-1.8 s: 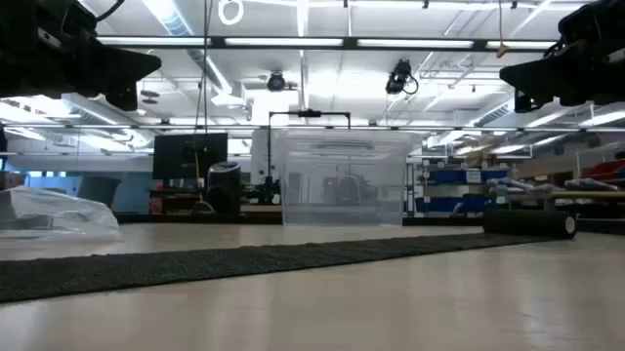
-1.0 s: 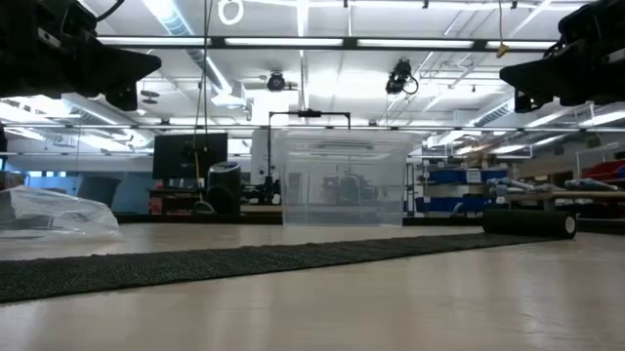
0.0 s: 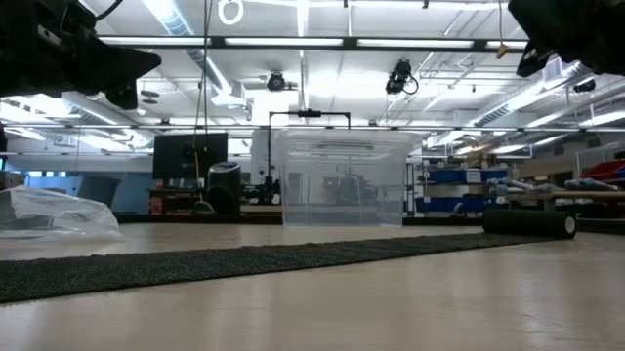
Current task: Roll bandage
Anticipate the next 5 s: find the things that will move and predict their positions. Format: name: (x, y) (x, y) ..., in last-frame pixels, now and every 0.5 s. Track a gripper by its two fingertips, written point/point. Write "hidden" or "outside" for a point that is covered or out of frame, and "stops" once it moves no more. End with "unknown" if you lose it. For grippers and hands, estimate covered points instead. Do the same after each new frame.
clear lid with black handle: (346, 140) (346, 140) (346, 140) (346, 140) (346, 140) (345, 136) (340, 118) (367, 82) (409, 62) (420, 102) (419, 151)
robot's left gripper: (158, 59)/(158, 58) (156, 36)/(156, 36) (156, 34)/(155, 34) (159, 82)/(158, 81) (159, 92)/(158, 92) stops
robot's right gripper: (506, 8)/(505, 9) (470, 44)/(468, 47) (435, 91)/(435, 92) (404, 100)/(406, 98) (391, 130)/(392, 118) (393, 149)/(393, 132) (389, 119)/(389, 114) (413, 77)/(415, 73) (456, 55)/(460, 51) (442, 90)/(445, 87) (452, 140)/(455, 139)

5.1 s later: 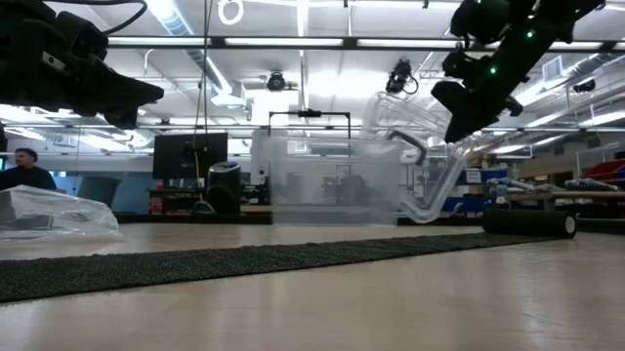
clear plastic bin: (335, 180) (235, 173) (232, 173) (231, 173) (231, 173) (231, 173) (231, 173) (231, 173) (231, 173) (231, 173) (244, 172)
clear lid with black handle: (415, 156) (385, 156) (400, 166) (410, 170) (412, 173) (407, 196) (400, 223) stops
robot's left gripper: (160, 94)/(159, 93) (160, 94)/(159, 93) (160, 94)/(159, 93) (160, 93)/(159, 93) (160, 93)/(159, 93) (160, 93)/(159, 93) (160, 93)/(159, 93) (159, 93)/(159, 93) (159, 94)/(159, 93) (148, 67)/(148, 67) (157, 72)/(157, 72)
robot's right gripper: (444, 140)/(448, 140) (430, 140)/(433, 141) (451, 156)/(453, 157) (469, 174)/(471, 176) (464, 186)/(468, 189) (460, 183)/(468, 191) (450, 176)/(464, 188) (450, 142)/(452, 151) (518, 170)/(518, 170) (537, 192)/(537, 192) (522, 197)/(522, 197)

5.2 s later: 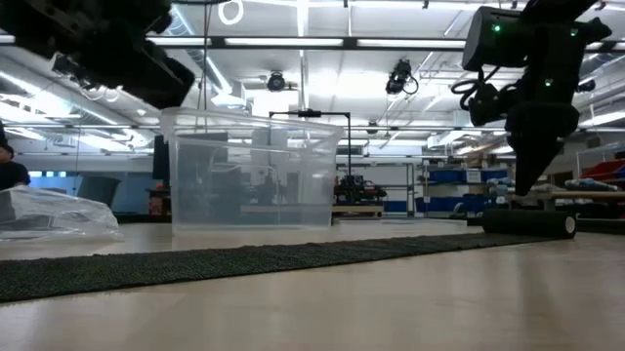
robot's left gripper: (179, 88)/(179, 88) (227, 126)/(227, 126) (229, 161)/(229, 161) (294, 182)/(294, 182) (322, 216)/(322, 216) (316, 239)/(316, 239) stops
robot's right gripper: (521, 195)/(521, 195) (523, 195)/(523, 195) (520, 194)/(520, 194) (520, 194)/(520, 194) (528, 193)/(528, 193) (532, 212)/(532, 212) (518, 210)/(518, 210) (520, 210)/(520, 210) (505, 192)/(505, 192) (502, 208)/(502, 208) (502, 201)/(502, 201)

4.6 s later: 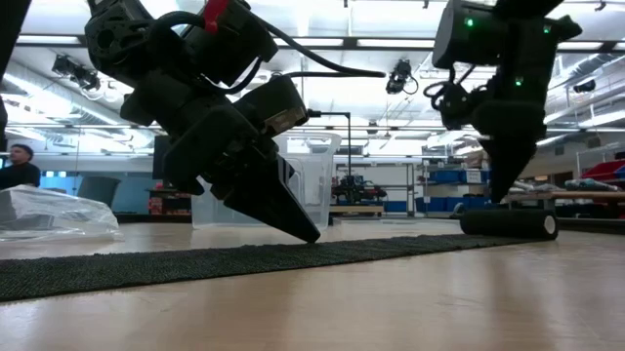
robot's right gripper: (495, 201)/(495, 201) (504, 206)/(504, 206) (489, 214)/(489, 214) (505, 208)/(505, 208) (484, 209)/(484, 209) (490, 201)/(490, 201) (464, 203)/(464, 203) (491, 204)/(491, 204) (476, 212)/(476, 212) (494, 206)/(494, 206) (472, 208)/(472, 208)

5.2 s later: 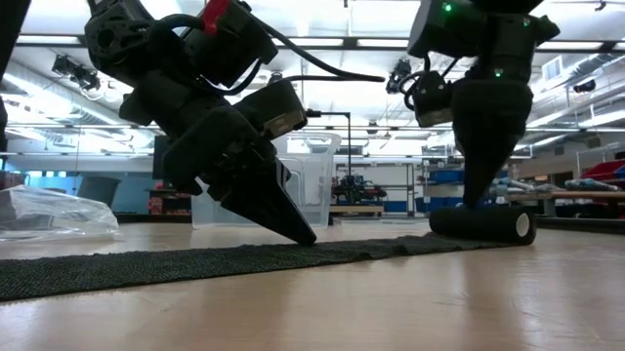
robot's left gripper: (311, 244)/(311, 244) (310, 245)/(310, 245) (310, 245)/(310, 245) (309, 245)/(309, 245) (310, 211)/(310, 211) (293, 228)/(293, 228) (288, 233)/(288, 233) (290, 234)/(290, 234) (282, 242)/(282, 242) (268, 252)/(268, 252) (256, 221)/(256, 221)
robot's right gripper: (470, 204)/(470, 204) (489, 208)/(489, 208) (467, 207)/(467, 207) (443, 221)/(443, 221) (444, 221)/(444, 221) (433, 208)/(433, 209) (422, 205)/(422, 205) (421, 209)/(421, 209) (419, 201)/(419, 201) (426, 204)/(426, 204) (432, 205)/(432, 205)

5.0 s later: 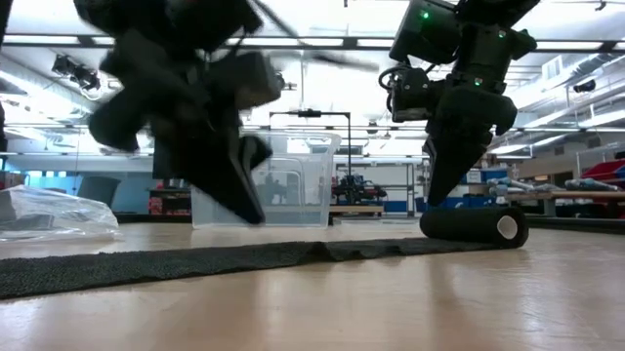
dark bandage roll: (288, 254) (289, 254) (295, 254) (296, 254) (295, 254) (291, 254) (289, 254) (281, 254) (276, 242) (274, 221) (271, 207)
robot's left gripper: (256, 221)/(256, 221) (126, 240)/(126, 240) (197, 232)/(197, 232) (297, 112)/(297, 112) (296, 73)/(296, 73) (310, 96)/(310, 96) (316, 111)/(316, 111) (314, 115)/(314, 115) (313, 113)/(313, 113) (310, 84)/(307, 76) (324, 62)/(314, 36)
robot's right gripper: (432, 205)/(432, 205) (440, 208)/(440, 208) (426, 194)/(426, 194) (505, 136)/(501, 140) (545, 220)/(535, 212) (516, 215)/(508, 202) (514, 223)/(503, 208) (494, 223)/(490, 215) (471, 192)/(471, 192) (441, 72)/(441, 72) (429, 48)/(429, 48)

